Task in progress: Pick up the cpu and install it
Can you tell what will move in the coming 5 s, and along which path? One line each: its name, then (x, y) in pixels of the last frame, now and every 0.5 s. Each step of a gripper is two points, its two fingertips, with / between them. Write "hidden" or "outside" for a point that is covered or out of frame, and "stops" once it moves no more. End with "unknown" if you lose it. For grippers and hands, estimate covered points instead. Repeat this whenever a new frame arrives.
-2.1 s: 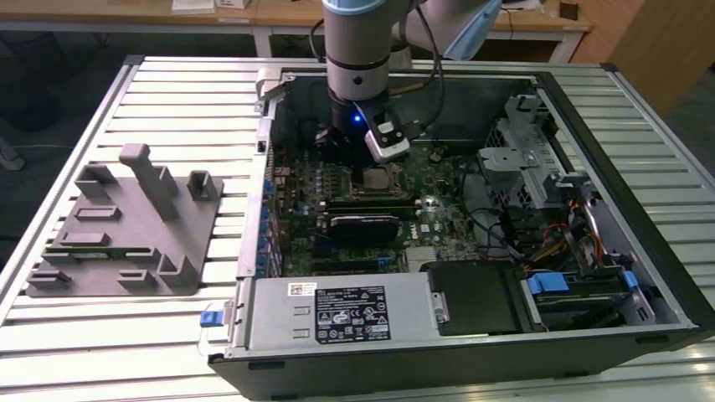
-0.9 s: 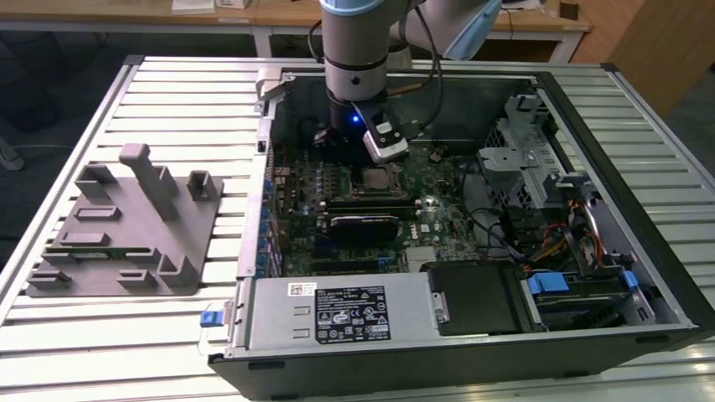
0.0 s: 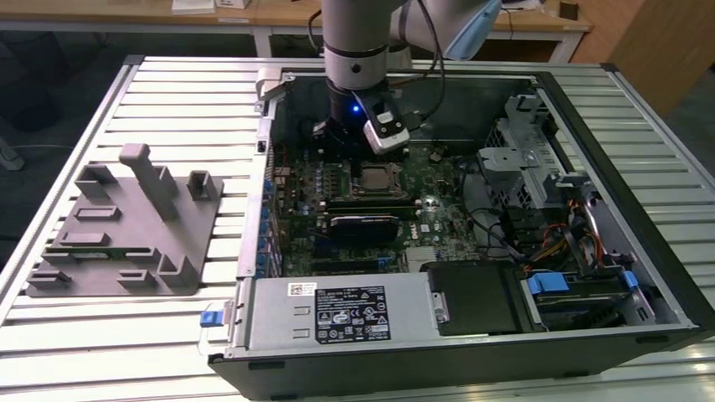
gripper: (356, 173)/(355, 173) (356, 169)/(356, 169) (356, 169)/(356, 169) (360, 169)/(360, 169) (369, 169)/(369, 169) (378, 169)/(377, 169) stops

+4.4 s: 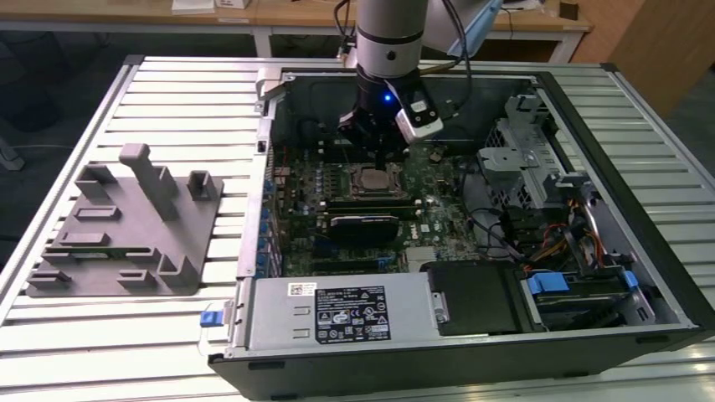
gripper: (379, 166)/(379, 166) (379, 166)/(379, 166) (373, 166)/(373, 166) (363, 166)/(362, 166) (350, 166)/(350, 166) (341, 167)/(340, 167) (339, 164)/(339, 164) (339, 159)/(339, 159) (339, 156)/(339, 156) (334, 156)/(334, 156) (332, 152)/(332, 152)

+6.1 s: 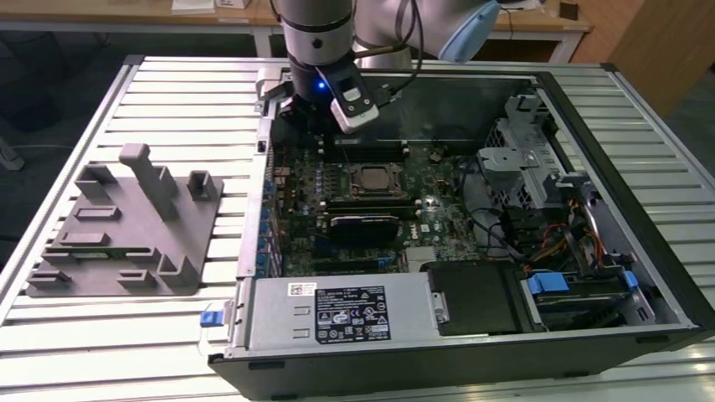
metal CPU socket lever: (341, 152) (343, 151) (345, 150) (347, 149) (349, 148) (361, 153) (369, 155) stops
gripper: (329, 147)/(329, 147) (329, 141)/(328, 141) (329, 139)/(328, 139) (332, 139)/(331, 139) (341, 139)/(340, 139) (350, 139)/(350, 139) (356, 139)/(355, 139) (356, 139)/(356, 139) (358, 140)/(358, 140) (361, 142)/(361, 142) (364, 143)/(364, 143)

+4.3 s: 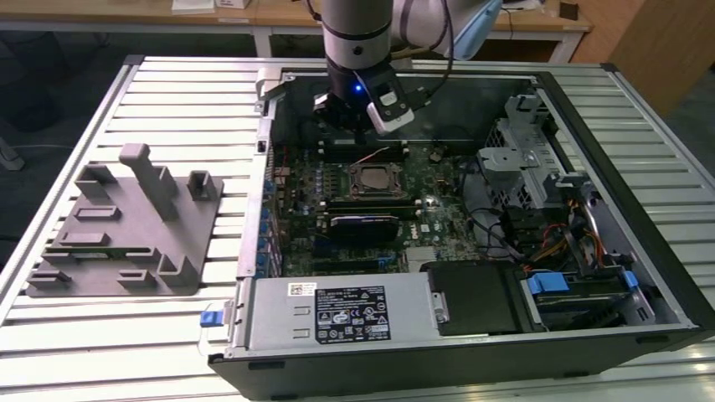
gripper: (360, 141)/(360, 141) (363, 143)/(363, 143) (366, 144)/(366, 144) (369, 145)/(369, 145) (370, 147)/(370, 147) stops

